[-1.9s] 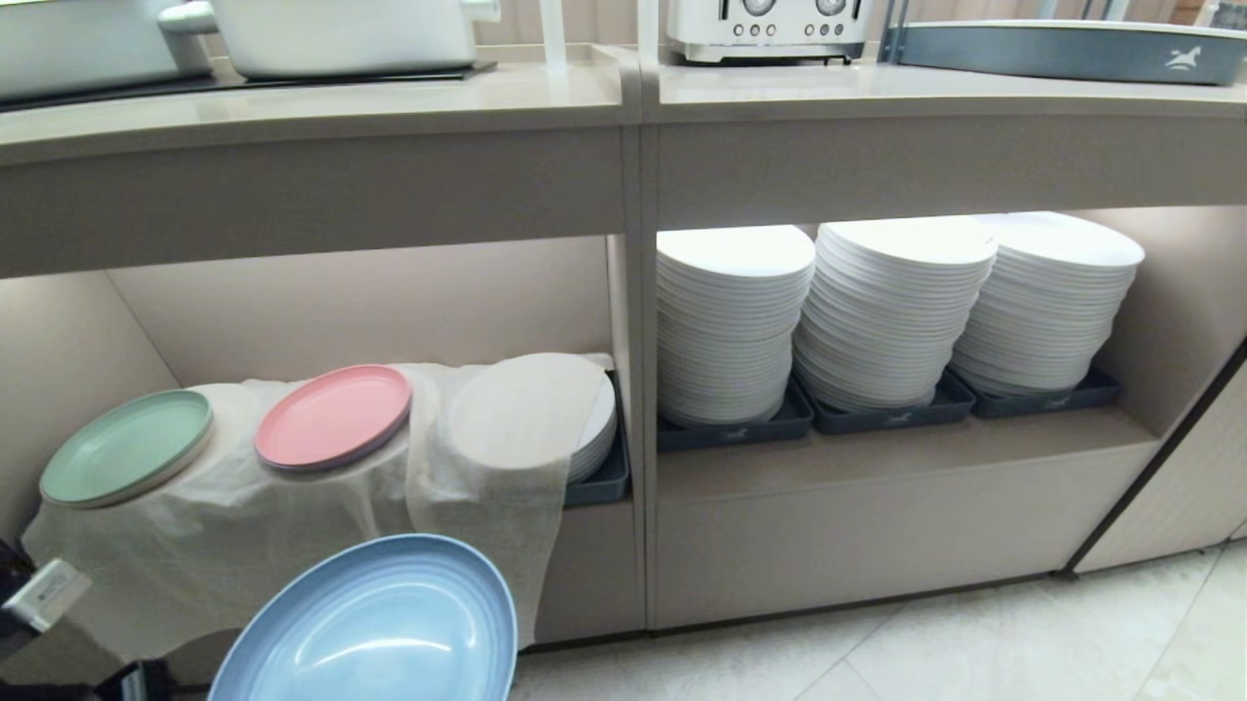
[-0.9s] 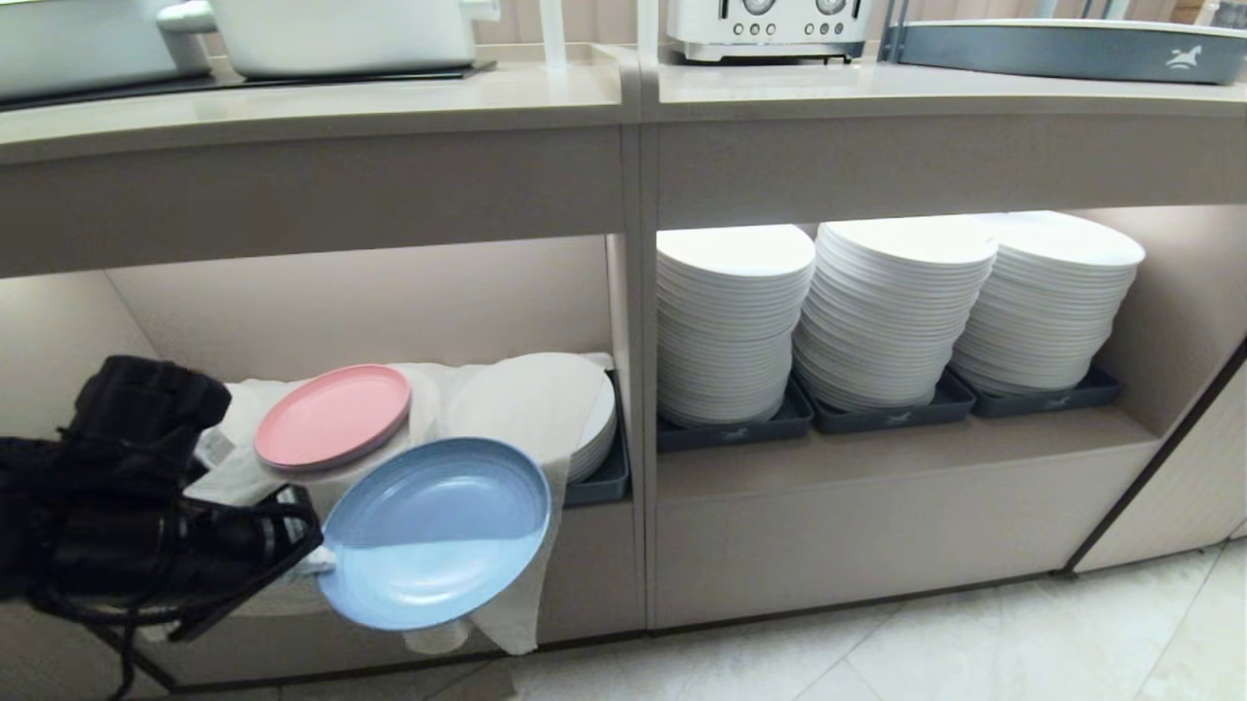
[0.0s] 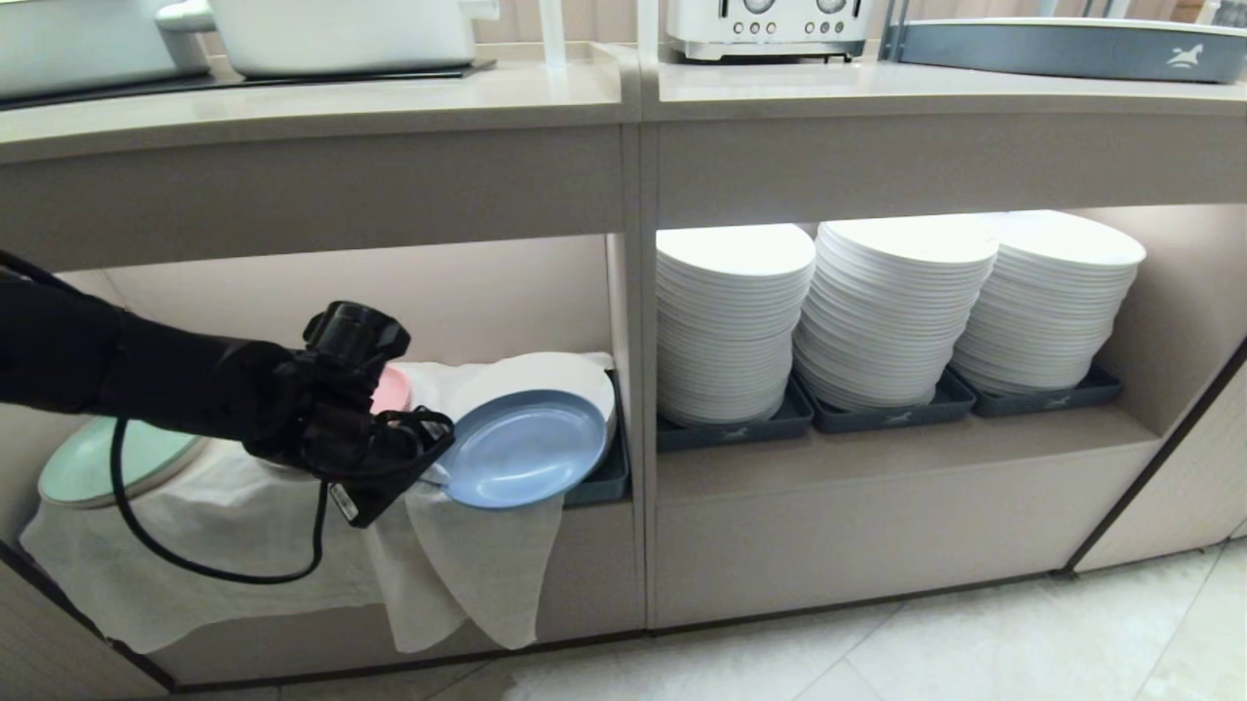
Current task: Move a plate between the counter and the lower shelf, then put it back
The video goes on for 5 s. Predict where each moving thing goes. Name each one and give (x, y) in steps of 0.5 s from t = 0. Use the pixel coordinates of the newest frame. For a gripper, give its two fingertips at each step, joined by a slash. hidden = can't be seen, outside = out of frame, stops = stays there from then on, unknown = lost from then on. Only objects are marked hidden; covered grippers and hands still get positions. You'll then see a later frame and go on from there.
blue plate: (522, 450) (529, 417) (531, 407) stops
robot's left gripper: (438, 487)/(441, 483) (456, 453)/(459, 449) (458, 433)/(460, 430) (468, 429)/(470, 426) (471, 424)/(474, 421) (474, 421)/(477, 418) (474, 431)/(477, 428) (475, 430)/(477, 427) (459, 445)/(481, 420) (451, 450)/(488, 408) (452, 431)/(495, 381)

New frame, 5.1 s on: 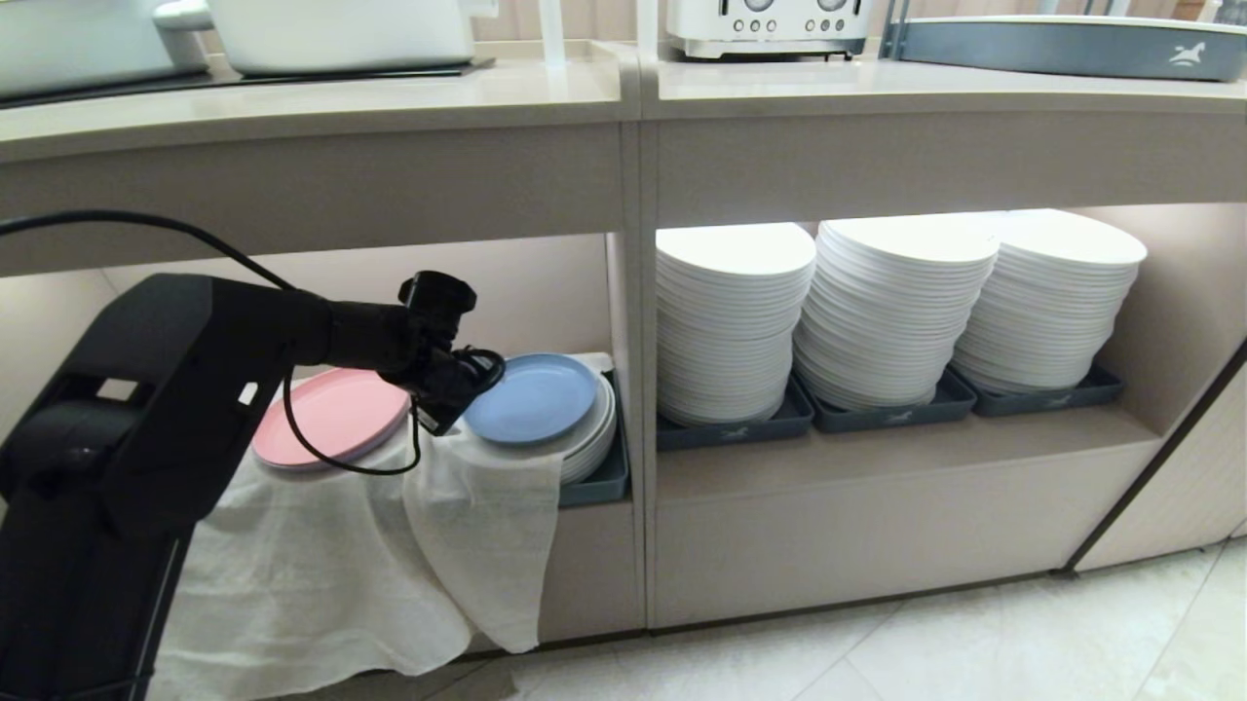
robot's left gripper: (453, 430)/(497, 378) (450, 451)/(499, 396) (439, 465)/(492, 407) (431, 463)/(486, 402) (421, 478)/(470, 426) (422, 489)/(424, 487) (383, 543)/(385, 540) (334, 634)/(337, 631) outside outside outside

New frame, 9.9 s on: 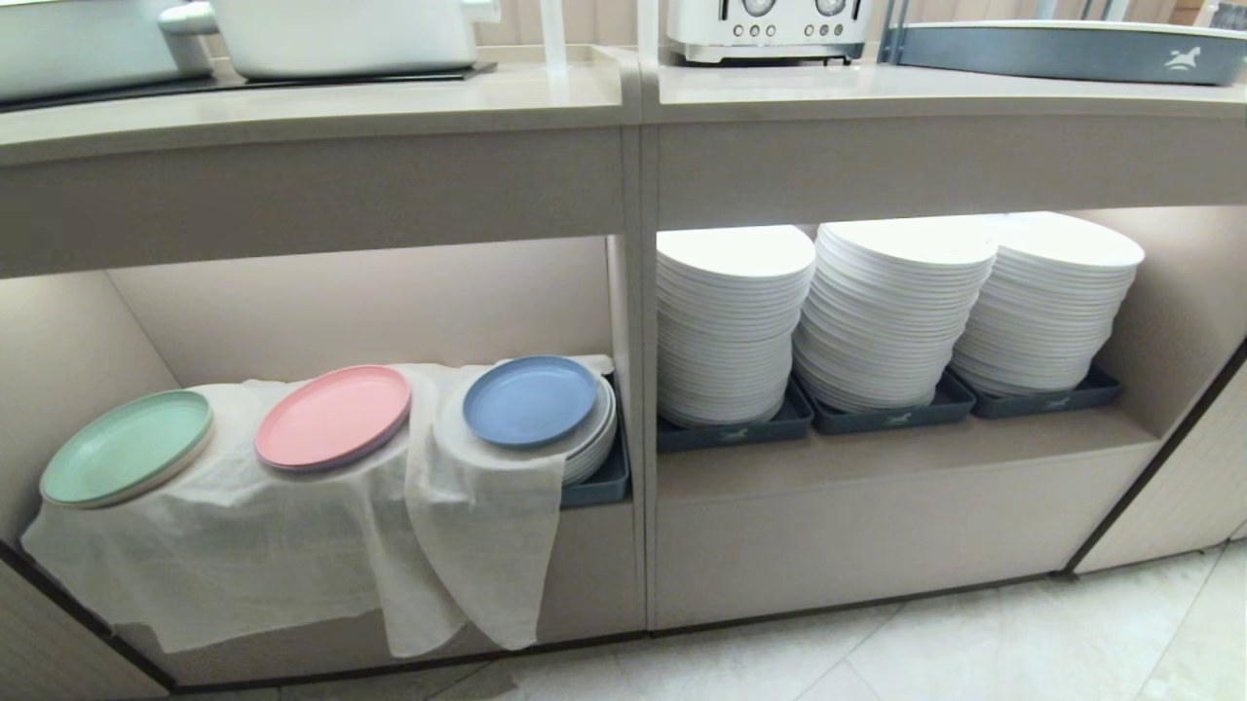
robot's left gripper: outside outside outside (176, 591)/(180, 592) (339, 517)/(342, 517) (427, 487)/(429, 486) (458, 469)/(467, 466) (446, 468)/(498, 456) (430, 470)/(500, 450) (442, 451)/(515, 423) (451, 448)/(525, 420)

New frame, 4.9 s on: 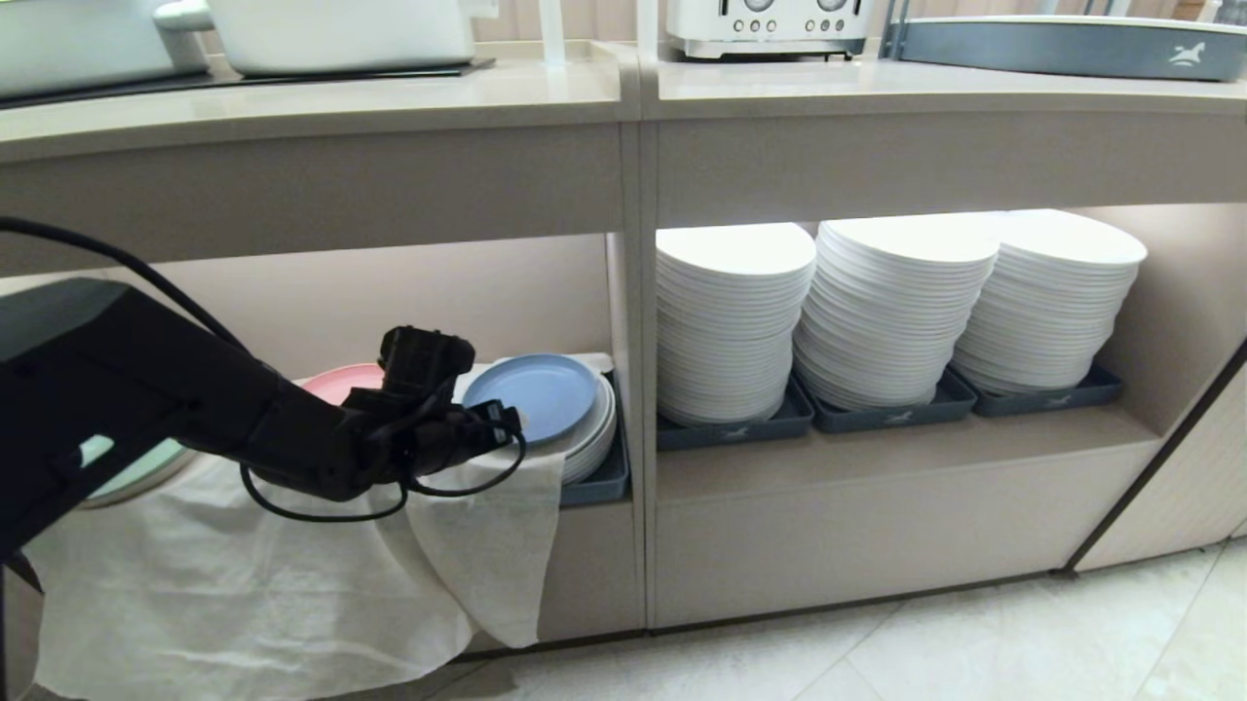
blue plate: (530, 399) (530, 399) (530, 399) (530, 399) (536, 397) (536, 397) (536, 397) (537, 397) (542, 393) (553, 380) (551, 383)
robot's left gripper: (451, 448)/(524, 420) (455, 445)/(528, 417) (464, 442)/(534, 414) (463, 433)/(532, 405) (469, 430)/(536, 403) (460, 437)/(529, 410) (462, 436)/(530, 408) (465, 440)/(533, 412) (483, 427)/(522, 410) (501, 412)/(504, 411) (497, 418)/(500, 417)

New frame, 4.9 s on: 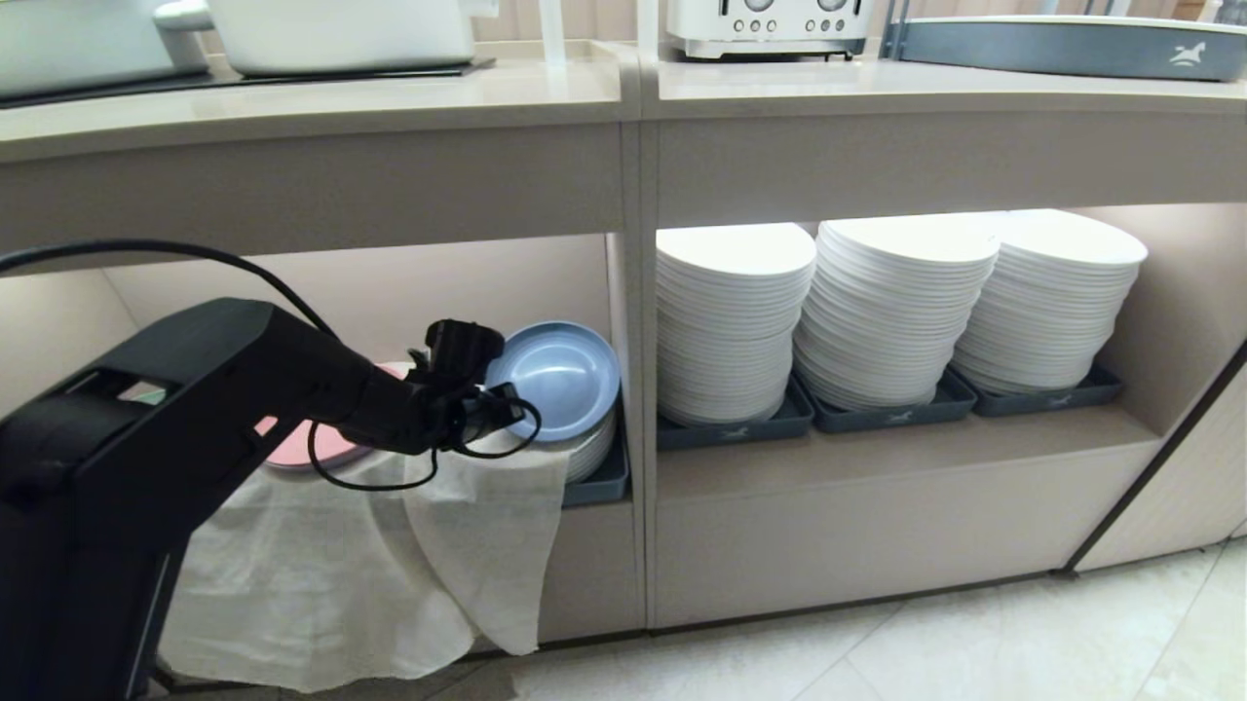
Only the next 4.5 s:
blue plate: (551, 382) (545, 391) (538, 401) (527, 415) (508, 441) (488, 466) (445, 514) (391, 583) (386, 594) (395, 614)
robot's left gripper: (498, 417)/(501, 415) (483, 431)/(486, 430) (468, 425)/(471, 423) (455, 440)/(458, 438) (432, 472)/(436, 469) (399, 505)/(403, 501) (343, 565)/(347, 561) (268, 652)/(273, 648) (256, 669)/(261, 664) outside/(265, 697)

